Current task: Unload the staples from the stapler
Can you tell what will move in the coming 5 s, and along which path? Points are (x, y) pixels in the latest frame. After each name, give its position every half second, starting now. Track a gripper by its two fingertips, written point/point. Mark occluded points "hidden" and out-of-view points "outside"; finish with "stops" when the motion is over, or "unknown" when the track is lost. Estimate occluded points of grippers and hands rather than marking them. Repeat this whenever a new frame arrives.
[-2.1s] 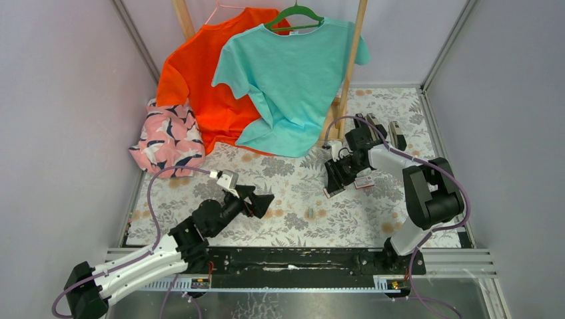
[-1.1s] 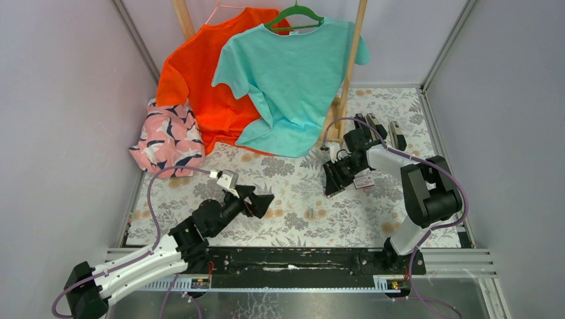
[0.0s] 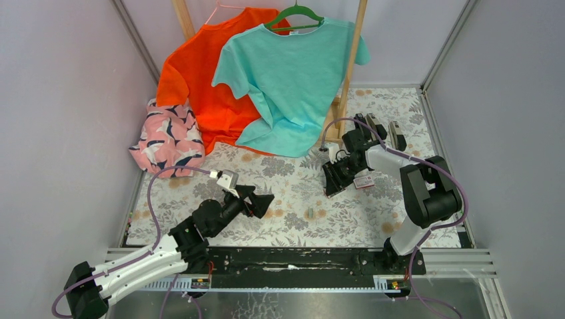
small tray of staples: (334, 190) (334, 190) (334, 190) (334, 190) (334, 190) (334, 190) (332, 191) (326, 192) (323, 193) (319, 195) (319, 195)
robot's right gripper: (326, 195)/(331, 191) (326, 195)/(331, 191) (326, 191)/(331, 187) (327, 193)/(332, 189) (328, 192)/(333, 189) (335, 181)/(344, 176) (334, 190)/(342, 187) (331, 189)/(339, 186) (327, 192)/(334, 190) (328, 182)/(334, 179) (318, 191)/(320, 188)

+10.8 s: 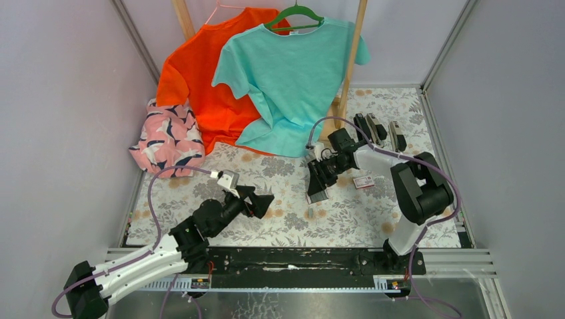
robot's left gripper: (256, 189)/(274, 197) (256, 189)/(274, 197) (256, 189)/(274, 197) (256, 189)/(274, 197) (256, 189)/(274, 197) (260, 186)/(278, 196) (272, 177)/(291, 187) (273, 175)/(291, 179) (275, 182)/(290, 182) (289, 199)/(302, 201) (297, 210)/(310, 213)
robot's right gripper: (308, 195)/(313, 192) (312, 192)/(316, 189) (310, 197)/(316, 194) (310, 197)/(315, 194) (312, 197)/(317, 193) (312, 187)/(317, 182) (322, 180)/(327, 175) (328, 178)/(331, 172) (331, 175)/(334, 170) (331, 165)/(335, 159) (338, 158)/(344, 153)

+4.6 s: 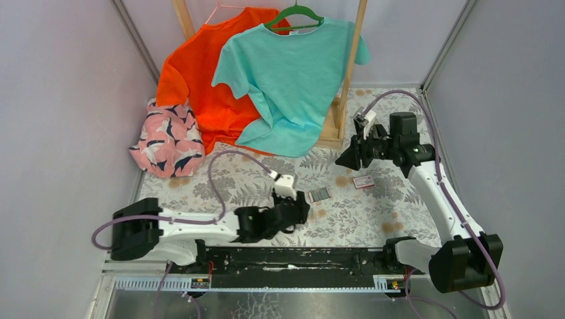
robot's left gripper: (295, 204)/(309, 206) (299, 208)/(312, 211) (304, 207)/(316, 209) (303, 206)/(313, 208) (302, 202)/(312, 204) (305, 207)/(316, 209) (304, 206)/(313, 208) (305, 209)/(313, 210) (307, 210)/(312, 211) (307, 211)/(310, 212) (310, 202)/(313, 203)
robot's right gripper: (335, 162)/(340, 156) (338, 158)/(344, 153) (339, 158)/(344, 152) (339, 158)/(345, 152) (343, 155)/(350, 150) (344, 154)/(351, 149) (344, 154)/(351, 148) (344, 154)/(351, 148) (344, 154)/(351, 148) (344, 154)/(351, 148) (337, 160)/(342, 154)

